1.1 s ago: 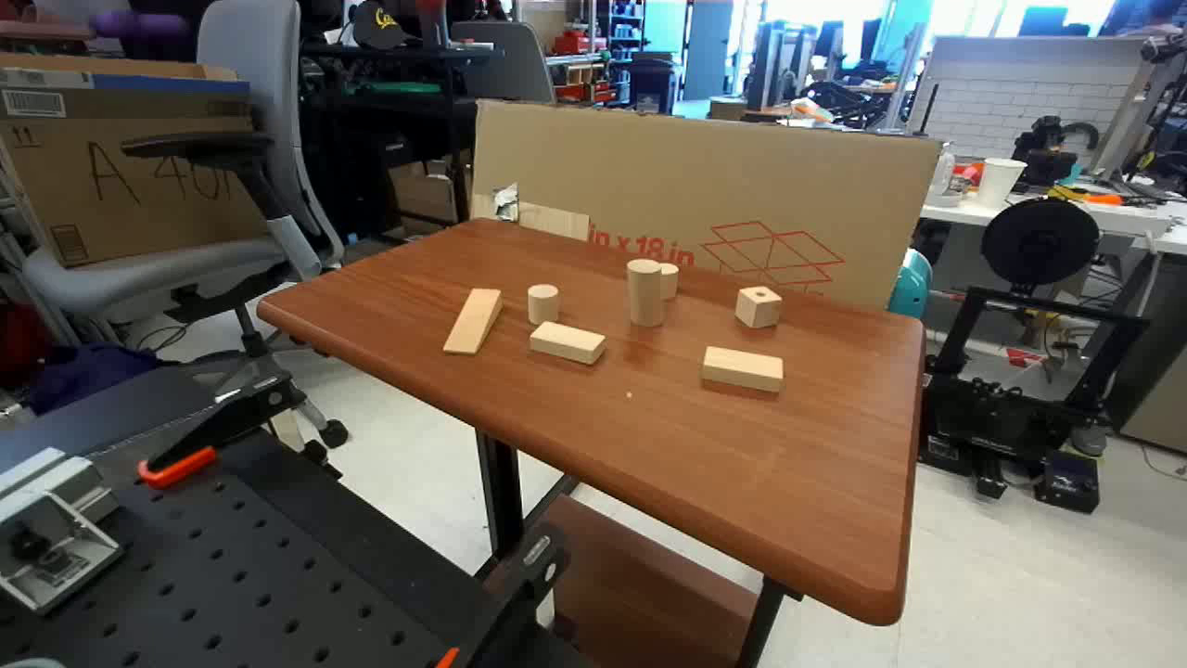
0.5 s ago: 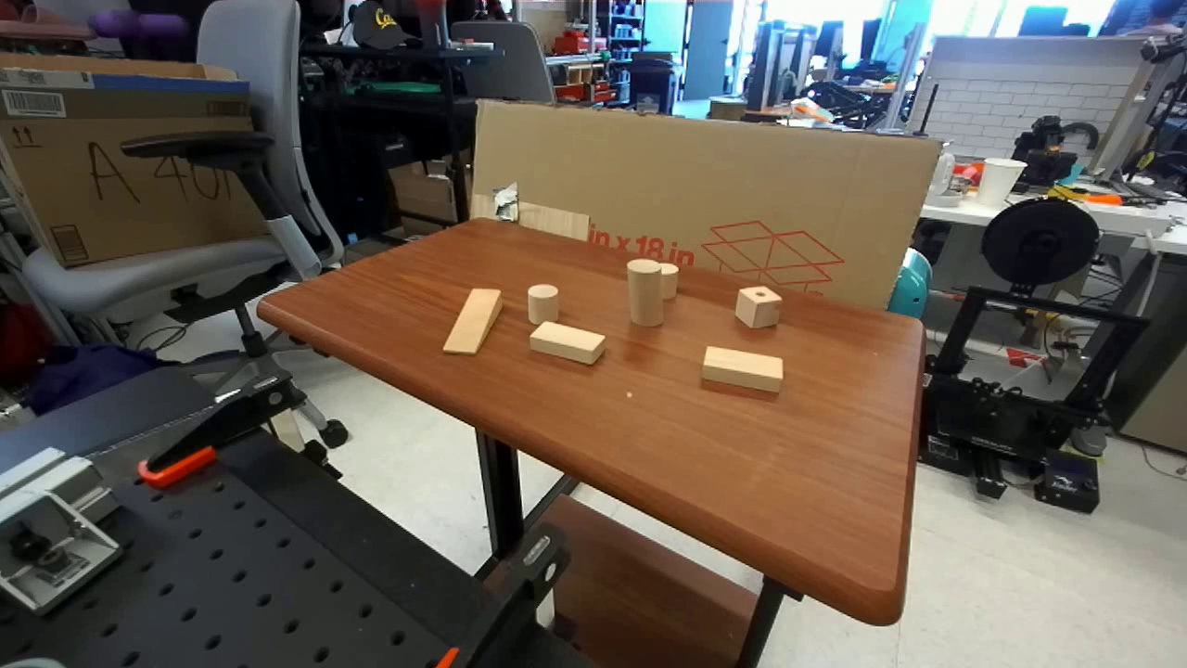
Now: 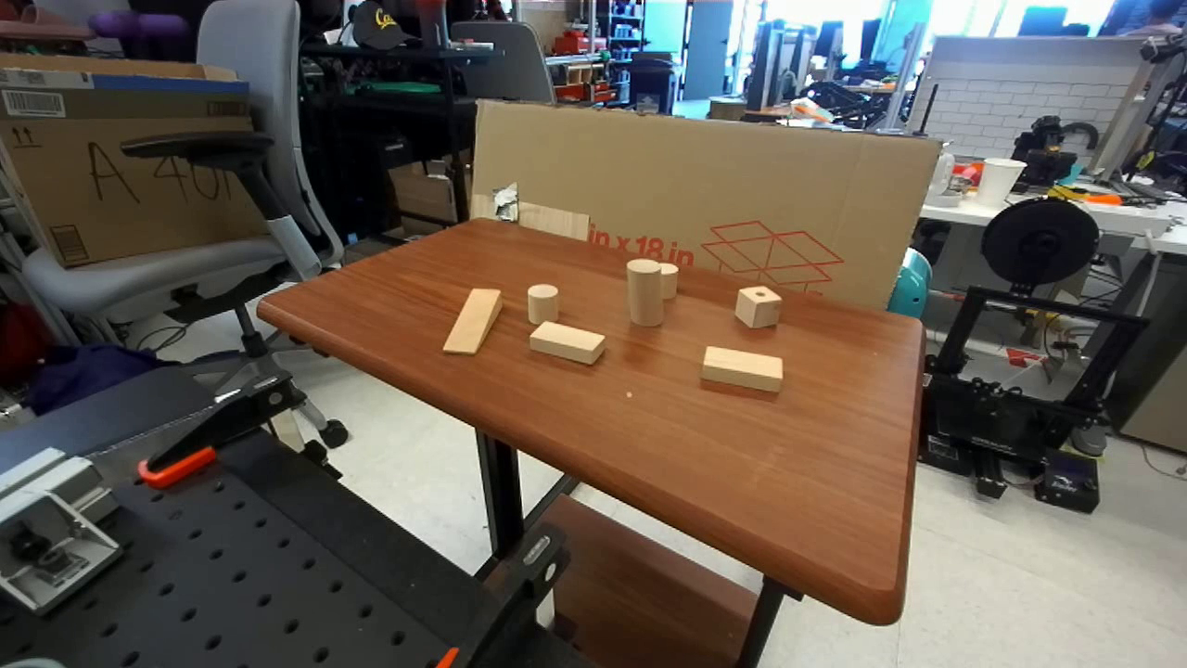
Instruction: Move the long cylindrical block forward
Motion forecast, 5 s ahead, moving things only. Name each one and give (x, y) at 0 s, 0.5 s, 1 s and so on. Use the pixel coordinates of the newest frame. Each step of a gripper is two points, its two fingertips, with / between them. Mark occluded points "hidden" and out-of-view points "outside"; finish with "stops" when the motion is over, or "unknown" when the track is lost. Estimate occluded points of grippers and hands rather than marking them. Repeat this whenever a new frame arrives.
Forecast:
gripper: outside outside (666, 184)/(527, 166) (704, 254)/(590, 225) (696, 280)/(599, 249) (698, 298)/(607, 268) (682, 316)/(598, 287) (678, 309)/(598, 288) (647, 295)/(614, 289) (650, 277)/(619, 272) (654, 229)/(621, 224)

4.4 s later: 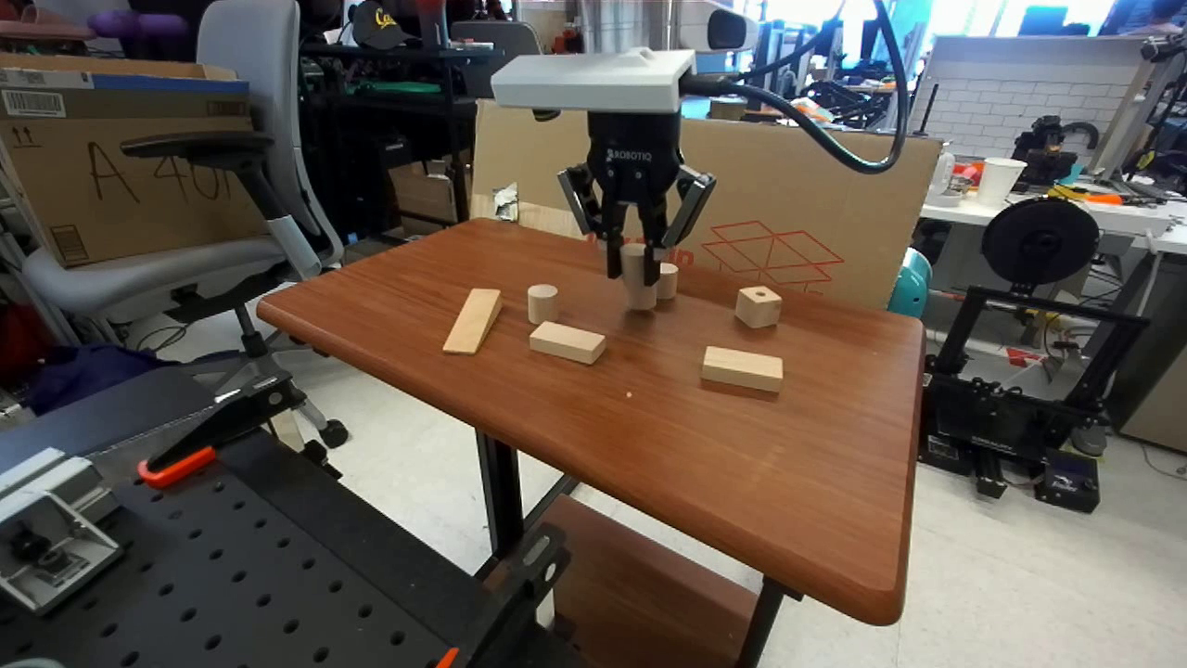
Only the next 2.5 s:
long wooden cylinder: (638, 276) (646, 294) (654, 312) (662, 331) (668, 356) (674, 380)
gripper: (649, 283)/(618, 277) (653, 236)/(620, 231) (671, 248)/(633, 239) (674, 355)/(635, 337) (679, 406)/(642, 384) (706, 398)/(633, 355)

